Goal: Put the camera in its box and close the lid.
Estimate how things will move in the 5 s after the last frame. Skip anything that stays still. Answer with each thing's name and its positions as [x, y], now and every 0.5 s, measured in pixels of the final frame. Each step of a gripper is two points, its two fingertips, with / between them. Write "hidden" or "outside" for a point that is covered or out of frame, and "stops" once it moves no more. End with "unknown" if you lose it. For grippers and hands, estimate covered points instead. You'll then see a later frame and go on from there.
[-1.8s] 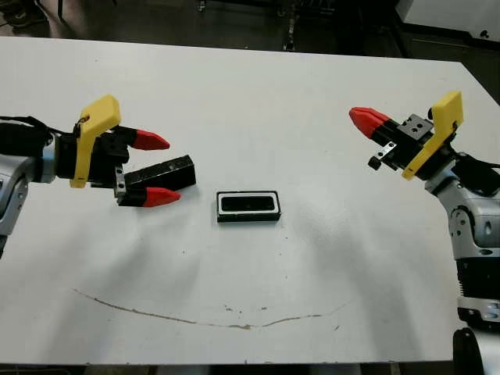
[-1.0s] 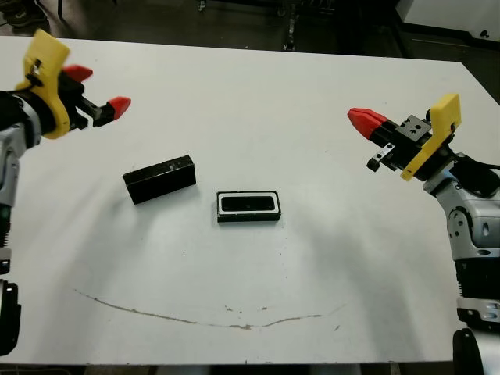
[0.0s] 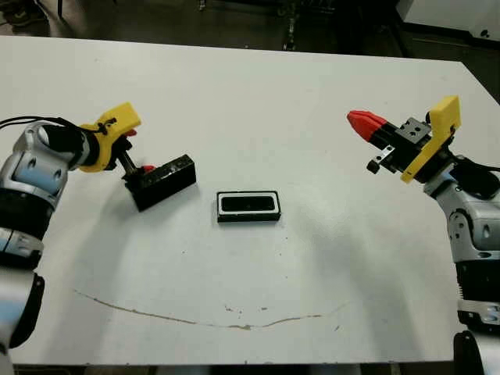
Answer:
black box lid: [161, 183] [191, 203] [200, 208] [206, 213] stops
left gripper: [137, 133]/[155, 168] [171, 143]/[189, 191] [189, 147]/[206, 198] [201, 155]/[219, 202] [189, 177]/[222, 198] [177, 198]/[225, 195] [178, 200]/[226, 197] [179, 203]/[227, 199] [179, 210]/[225, 205] [180, 216]/[224, 208] [181, 218]/[223, 208]
right gripper: [349, 111]/[347, 116] [349, 112]/[347, 117] [349, 113]/[346, 118] [348, 116]/[345, 120] [344, 123]/[341, 127] [340, 130]/[337, 134] [338, 133]/[335, 137] [336, 135]/[334, 139] stops

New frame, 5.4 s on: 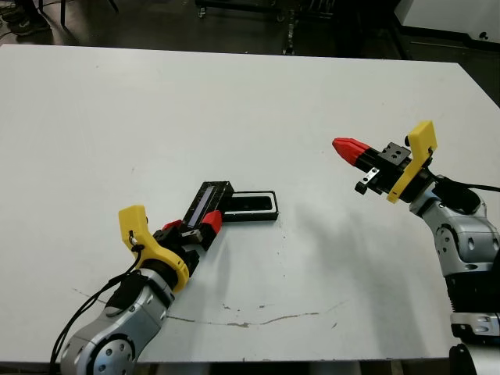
black box lid: [206, 213] [198, 207] [195, 205] [161, 154] [163, 124] [185, 138] [209, 166] [218, 179] [223, 185] [229, 192] [229, 192]
left gripper: [181, 220]/[219, 211] [177, 223]/[215, 216] [174, 218]/[212, 216] [135, 164]/[170, 171] [136, 118]/[161, 145] [161, 127]/[178, 157] [186, 154]/[197, 184] [196, 167]/[205, 197] [203, 173]/[211, 204] [209, 179]/[217, 212] [209, 181]/[218, 214]

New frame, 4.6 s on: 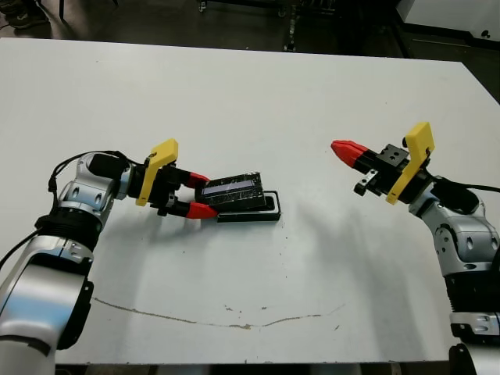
black box lid: [230, 193] [228, 193] [224, 196] [227, 198] [234, 199] [240, 200] [244, 202] [252, 202] stops
left gripper: [210, 180]/[218, 213] [208, 182]/[217, 215] [203, 187]/[212, 217] [205, 187]/[215, 220] [214, 187]/[223, 220] [220, 187]/[228, 221] [226, 187]/[230, 222] [233, 186]/[237, 222] [235, 185]/[244, 217] [241, 185]/[241, 221] [243, 185]/[240, 221]

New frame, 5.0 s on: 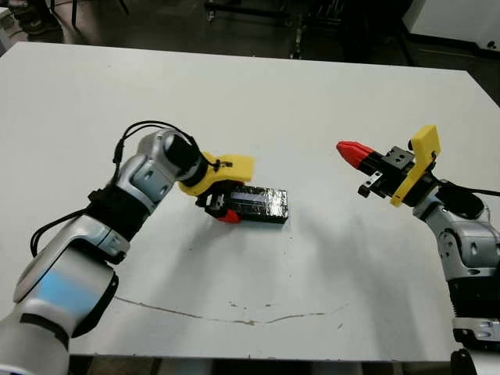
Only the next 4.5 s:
black box lid: [255, 204] [251, 204] [246, 203] stops
left gripper: [243, 185]/[240, 221] [245, 170]/[242, 221] [238, 167]/[237, 221] [177, 162]/[173, 210] [203, 154]/[204, 187] [228, 145]/[235, 164] [247, 142]/[258, 149] [239, 160]/[246, 165] [230, 178]/[234, 180] [136, 94]/[141, 95]
right gripper: [339, 142]/[337, 146] [338, 144]/[336, 148] [338, 145]/[336, 148] [338, 145]/[336, 149] [339, 144]/[337, 148] [340, 143]/[338, 146] [341, 141]/[339, 145] [342, 141]/[340, 145] [344, 141]/[341, 145] [374, 117]/[370, 120]

